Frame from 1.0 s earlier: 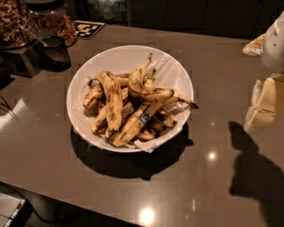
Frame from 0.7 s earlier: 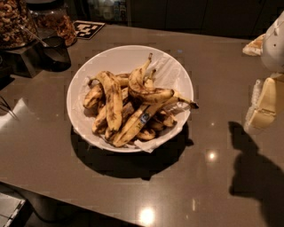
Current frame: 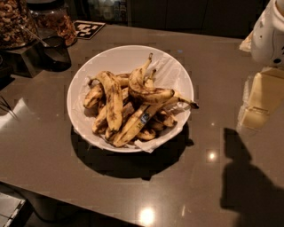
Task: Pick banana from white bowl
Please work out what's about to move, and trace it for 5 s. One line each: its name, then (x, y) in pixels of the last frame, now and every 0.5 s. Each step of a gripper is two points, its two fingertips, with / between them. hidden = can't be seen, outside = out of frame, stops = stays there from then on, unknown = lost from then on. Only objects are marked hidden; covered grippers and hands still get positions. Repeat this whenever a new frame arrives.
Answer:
robot gripper with beige fingers: (244, 134)/(248, 102) (232, 137)/(235, 104) (217, 133)/(221, 100) (185, 131)/(189, 98) (170, 128)/(174, 94) (153, 119)/(158, 86) (141, 113)/(146, 80) (138, 110)/(144, 78) (137, 109)/(143, 78) (137, 109)/(144, 79) (136, 112)/(143, 83)

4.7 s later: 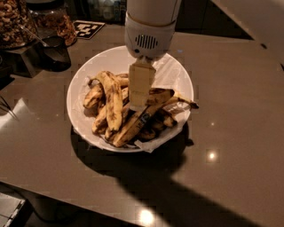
curved brown-spotted banana: (145, 86) (146, 87) (147, 87) (147, 86) (147, 86) (146, 81) (145, 77) (146, 75) (147, 74) (154, 72) (165, 70)
robot gripper with beige fingers: (137, 110)/(144, 80) (136, 113)/(142, 84) (136, 110)/(142, 87) (137, 106)/(141, 88) (138, 101)/(141, 89) (139, 96)/(142, 84) (140, 91)/(143, 79) (144, 88)/(144, 74) (148, 85)/(145, 69) (165, 84)/(159, 66) (182, 83)/(177, 64)

